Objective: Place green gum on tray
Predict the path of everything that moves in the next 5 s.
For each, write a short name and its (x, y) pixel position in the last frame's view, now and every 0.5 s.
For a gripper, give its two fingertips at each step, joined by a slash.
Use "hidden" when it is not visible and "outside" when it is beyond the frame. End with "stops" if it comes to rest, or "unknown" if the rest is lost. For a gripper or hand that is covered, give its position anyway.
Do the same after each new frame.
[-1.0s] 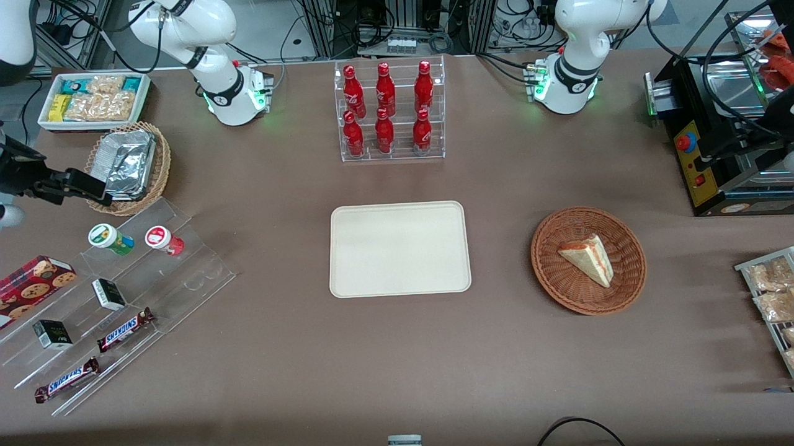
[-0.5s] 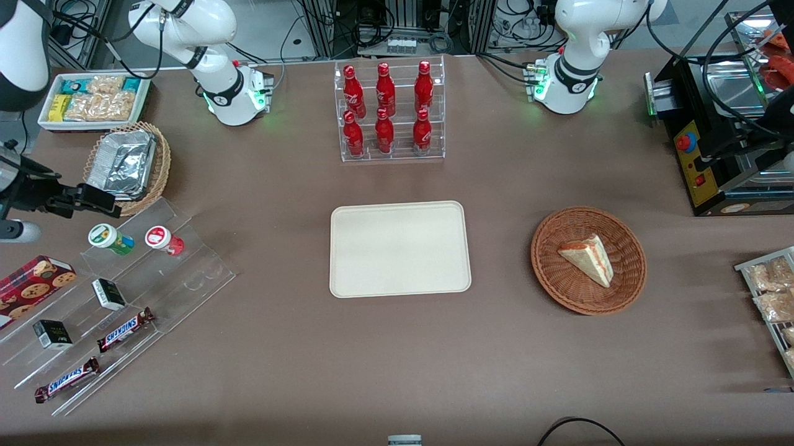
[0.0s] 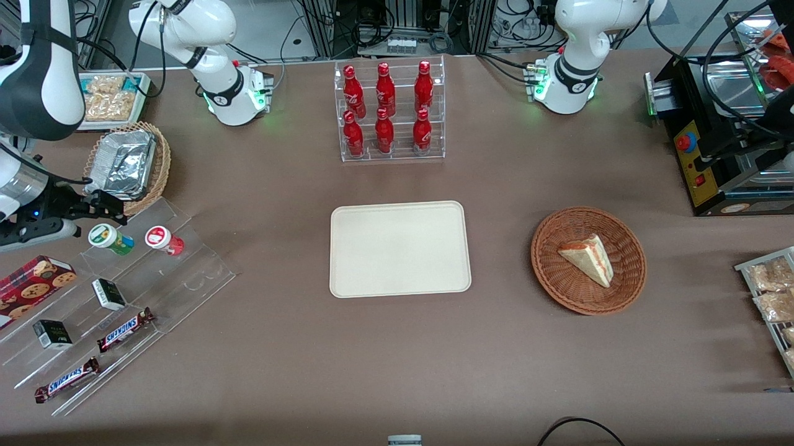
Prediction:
green gum canister with white lid: (110, 239) (110, 239) (110, 239) (110, 239) (111, 239) (114, 238) (128, 234) (191, 229) hidden hidden hidden
black robot gripper: (124, 221)/(123, 207) (118, 216)/(118, 201) (119, 218)/(119, 203) (119, 222)/(121, 207) (119, 233)/(124, 219) (116, 243)/(125, 230) (131, 240)/(139, 226) (194, 235)/(203, 220) (297, 232)/(308, 218) (370, 235)/(384, 225) (389, 242)/(406, 236)

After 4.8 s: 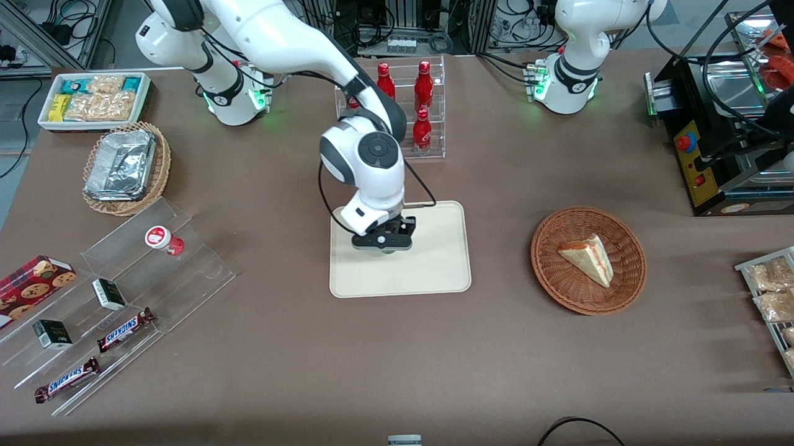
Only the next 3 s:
black robot gripper: (388, 240)/(404, 234) (390, 243)/(407, 238) (391, 244)/(408, 240) (388, 244)/(412, 239) (384, 236)/(401, 226) (280, 218)/(288, 205) (181, 198)/(184, 186)

